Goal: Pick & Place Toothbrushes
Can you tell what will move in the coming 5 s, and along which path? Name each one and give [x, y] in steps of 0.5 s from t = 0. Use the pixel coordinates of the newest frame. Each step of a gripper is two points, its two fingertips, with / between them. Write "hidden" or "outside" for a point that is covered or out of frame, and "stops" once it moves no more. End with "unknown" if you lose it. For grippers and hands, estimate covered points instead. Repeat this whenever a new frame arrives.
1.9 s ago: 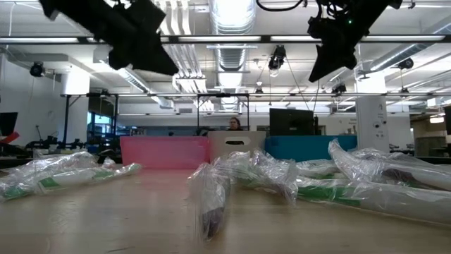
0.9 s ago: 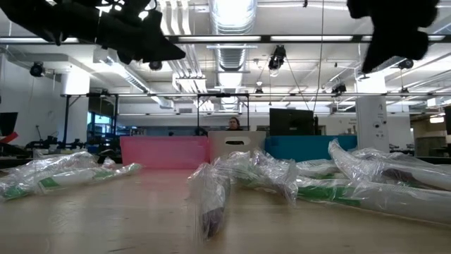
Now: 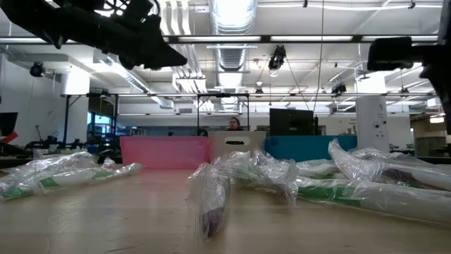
wrapped white toothbrush: hidden hidden hidden hidden hidden hidden [436, 122] [380, 53] [307, 10] [302, 35] [297, 61]
robot's right gripper: outside [396, 119]/[395, 119] [421, 138]/[405, 136] outside/[428, 146] outside outside outside [352, 59]/[351, 58] [307, 5]/[307, 4] [325, 14]/[326, 14] [303, 47]/[304, 47]

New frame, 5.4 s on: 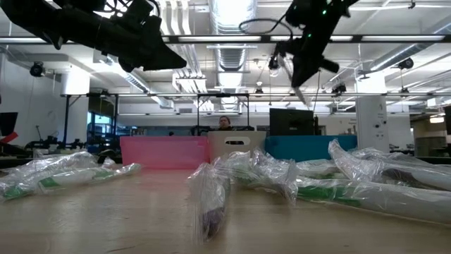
wrapped white toothbrush: [293, 83] [296, 111] [299, 136] [300, 143] hidden hidden hidden hidden hidden hidden hidden
robot's right gripper: [294, 88]/[295, 88] [294, 125]/[295, 125] [306, 141]/[307, 141] [306, 147]/[312, 147] [301, 121]/[312, 124] [301, 72]/[308, 78] [302, 39]/[305, 44] [281, 18]/[279, 21] [279, 84]/[277, 84] [246, 110]/[240, 108] [255, 150]/[234, 142]

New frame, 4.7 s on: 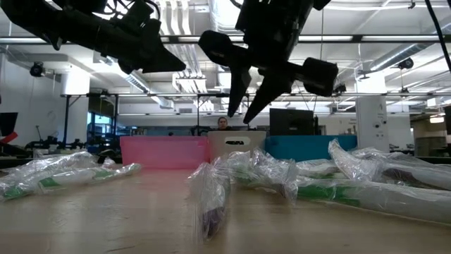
wrapped white toothbrush: [240, 167] [240, 167] [242, 169] [235, 155] [235, 105] [236, 101] [239, 110] [241, 125] [243, 140] [230, 131] [235, 142]
wrapped orange and white toothbrush: [206, 174] [206, 174] [206, 174] [193, 176] stops
robot's right gripper: [247, 120]/[234, 115] [252, 160]/[232, 153] [251, 171]/[242, 168] [245, 160]/[243, 159] [241, 101]/[239, 100] [241, 107]/[240, 106] [243, 98]/[242, 98] [245, 122]/[244, 121] [246, 133]/[243, 132] [231, 127]/[229, 127] [234, 126]/[224, 123]

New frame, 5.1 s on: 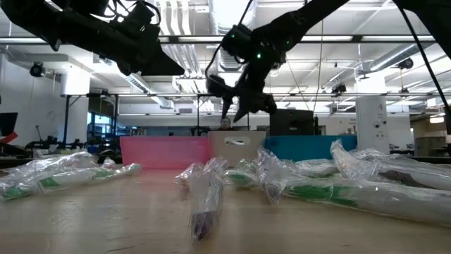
wrapped orange and white toothbrush: [193, 176] [193, 176] [193, 176] [193, 176] [193, 176] [193, 176] [193, 176] [193, 176] [193, 176] [162, 176] [135, 173]
robot's left gripper: [181, 73]/[183, 72] [181, 73]/[183, 72] [181, 73]/[183, 72] [181, 73]/[183, 71] [165, 85]/[167, 84] [156, 90]/[159, 88] [191, 107]/[196, 105] [218, 132]/[231, 132] [213, 160]/[227, 161] [219, 170]/[227, 170] [225, 164]/[226, 165]
robot's right gripper: [233, 120]/[223, 117] [231, 75]/[225, 68] [233, 48]/[234, 47] [268, 72]/[268, 72] [292, 83]/[292, 83] [303, 84]/[303, 84] [306, 87]/[306, 87] [307, 88]/[307, 88] [309, 92]/[309, 92] [311, 96]/[311, 96] [313, 99]/[313, 99]

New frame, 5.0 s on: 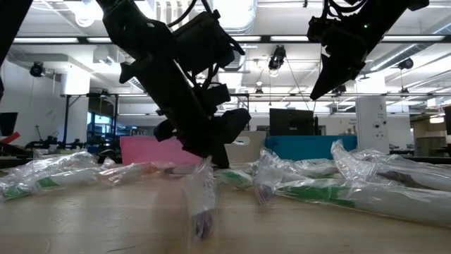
wrapped white and dark toothbrush: [211, 169] [212, 132] [206, 95] [189, 88] [172, 116] [159, 131] [166, 137] hidden hidden hidden hidden
robot's left gripper: [225, 164]/[226, 165] [230, 132]/[230, 132] [218, 76]/[218, 76] [185, 86]/[185, 86] [172, 121]/[172, 121] [165, 128]/[165, 128] [162, 129]/[168, 126] [164, 130]/[172, 124] [180, 111]/[186, 104] [200, 60]/[204, 55] [200, 44]/[204, 39]
robot's right gripper: [313, 99]/[313, 99] [314, 100]/[314, 100] [314, 101]/[314, 101] [313, 100]/[313, 100] [310, 98]/[310, 98] [307, 96]/[307, 96] [307, 96]/[307, 96] [307, 96]/[307, 96] [307, 94]/[307, 94] [345, 92]/[345, 92] [420, 123]/[420, 123]

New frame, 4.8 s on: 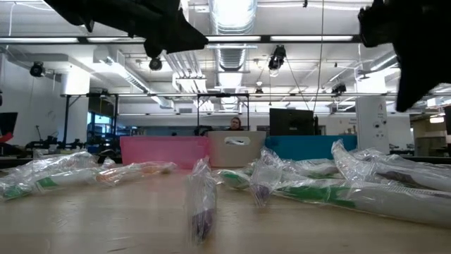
wrapped pale orange toothbrush: [416, 171] [416, 171] [416, 171] [425, 173] [431, 161] [416, 117] [366, 103] [333, 105] hidden hidden hidden
robot's left gripper: [203, 46]/[207, 42] [197, 51]/[201, 47] [197, 51]/[200, 48] [196, 54]/[200, 50] [196, 54]/[200, 50] [196, 54]/[200, 50] [196, 55]/[199, 51] [196, 54]/[199, 51] [196, 55]/[199, 51] [196, 56]/[199, 52] [193, 62]/[196, 59]
robot's right gripper: [401, 112]/[401, 113] [419, 133]/[420, 134] [434, 174]/[442, 171] outside outside [416, 111]/[416, 111] [353, 105]/[353, 105] [311, 104]/[312, 104] [301, 130]/[301, 130] [292, 145]/[295, 145] [290, 126]/[298, 127]

